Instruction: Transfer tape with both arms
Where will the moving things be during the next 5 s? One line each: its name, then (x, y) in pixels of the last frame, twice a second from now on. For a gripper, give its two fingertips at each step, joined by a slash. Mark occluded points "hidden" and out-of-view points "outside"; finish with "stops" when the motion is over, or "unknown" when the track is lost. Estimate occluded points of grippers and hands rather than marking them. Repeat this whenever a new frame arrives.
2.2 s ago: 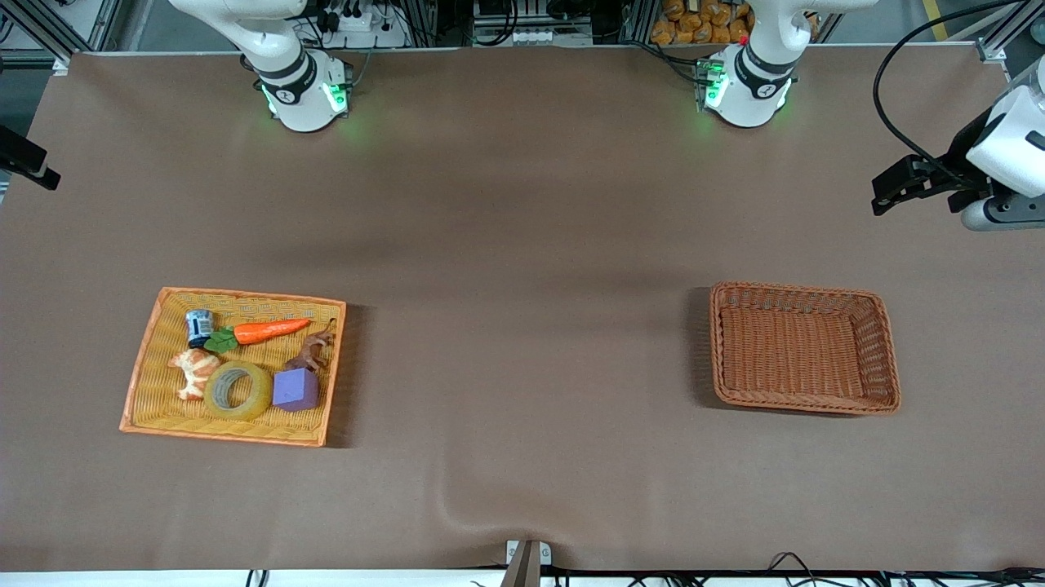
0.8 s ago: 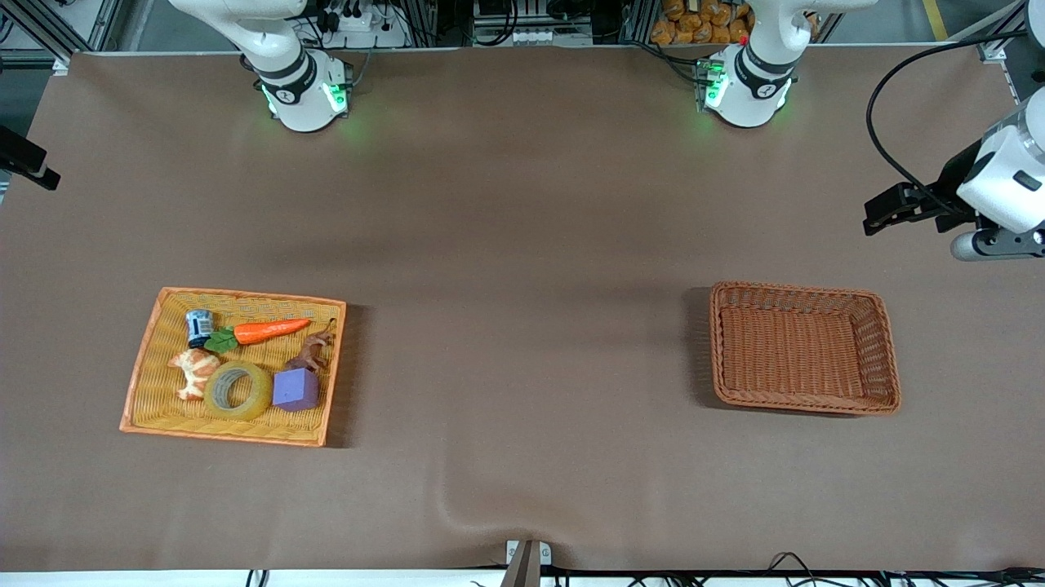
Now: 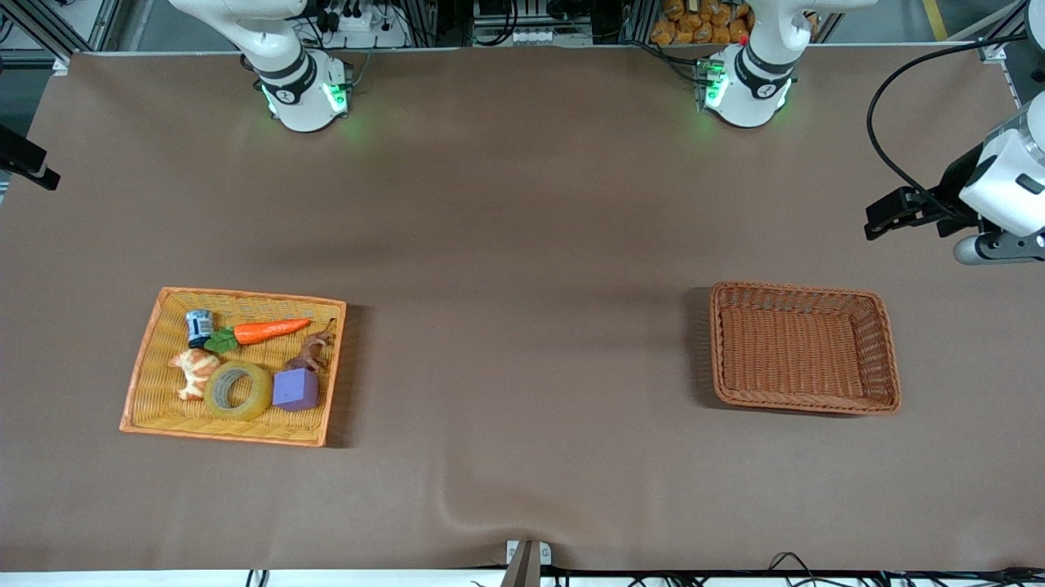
yellow tape roll: (238, 391) (238, 391) (238, 391) (238, 391) (238, 391) (238, 391) (238, 391) (238, 391) (236, 391) (220, 387) (226, 374)
robot's left gripper: (870, 234)/(936, 231) (869, 237)/(934, 233) (871, 240)/(936, 236) (868, 243)/(933, 239) (869, 244)/(934, 240) (868, 244)/(933, 240) (874, 243)/(939, 239) (866, 245)/(931, 242) (857, 250)/(922, 248) (858, 252)/(923, 250) (853, 258)/(918, 256)
robot's right gripper: outside/(54, 180) outside/(61, 186) (21, 198)/(92, 199) (133, 294)/(192, 290) (193, 359)/(243, 354) (230, 388)/(276, 378) (221, 391)/(268, 379) (222, 384)/(268, 372) (239, 383)/(269, 374) (247, 382)/(258, 379) (230, 364)/(243, 360)

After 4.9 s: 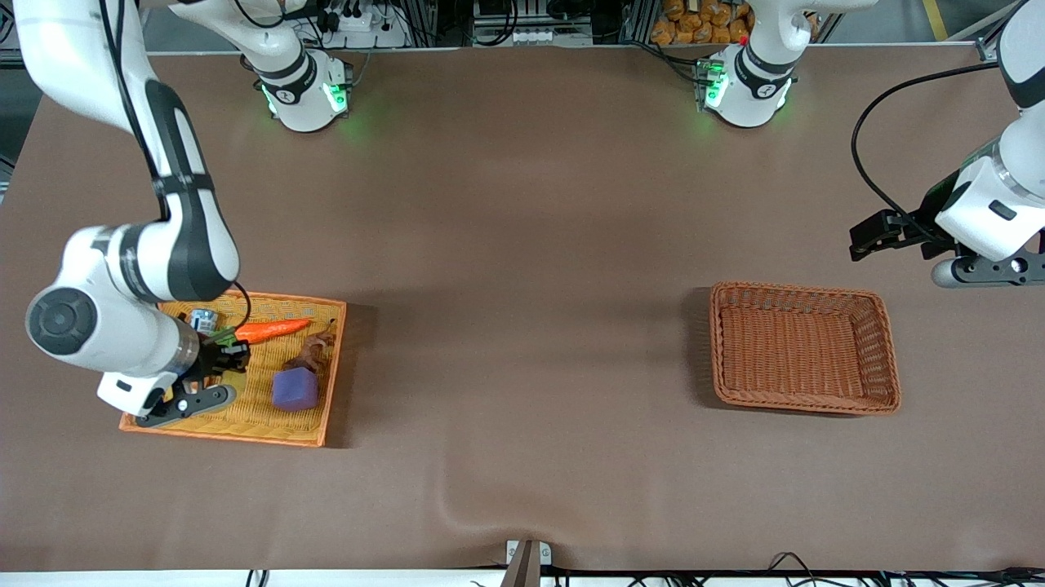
yellow tape roll: (199, 382) (335, 344) (527, 315) (565, 321) (564, 321) (564, 321) (563, 321) (565, 323) (601, 336) (728, 346) (775, 348)
robot's left gripper: (855, 255)/(920, 253) (825, 277)/(888, 276) (781, 304)/(840, 300) (749, 322)/(805, 318) (676, 329)/(726, 326) (598, 320)/(643, 316) (570, 321)/(613, 314) (575, 324)/(597, 320) (602, 335)/(612, 334) (750, 346)/(762, 346) (817, 347)/(827, 347)
robot's right gripper: (228, 370)/(240, 366) (361, 327)/(374, 325) (546, 301)/(557, 301) (579, 303)/(602, 304) (432, 318)/(485, 317) (234, 267)/(292, 263) (103, 205)/(169, 201) (23, 207)/(94, 202) (29, 214)/(100, 212) (38, 211)/(107, 211) (39, 213)/(109, 212)

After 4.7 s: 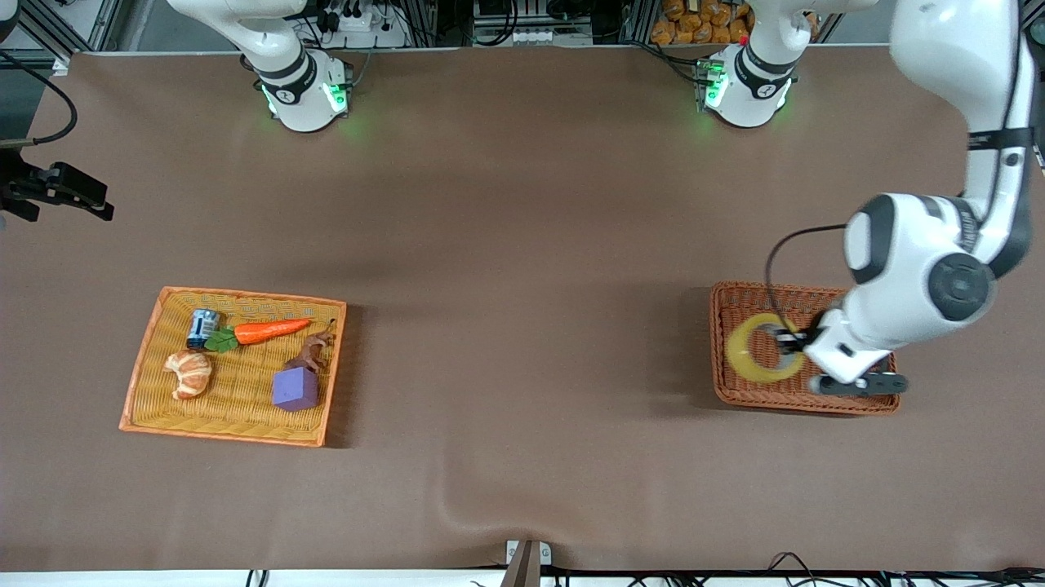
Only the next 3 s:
yellow tape roll: (764, 347) (780, 348) stops
robot's left gripper: (787, 349)/(799, 348) (807, 348)/(817, 348) (805, 356)/(831, 355) (845, 350)/(898, 349) (910, 270)/(979, 270) (915, 239)/(986, 239) (916, 228)/(988, 229)
robot's right gripper: (39, 212)/(108, 211) (38, 213)/(108, 212) (42, 214)/(111, 213) (50, 214)/(117, 214) (54, 218)/(121, 218) stops

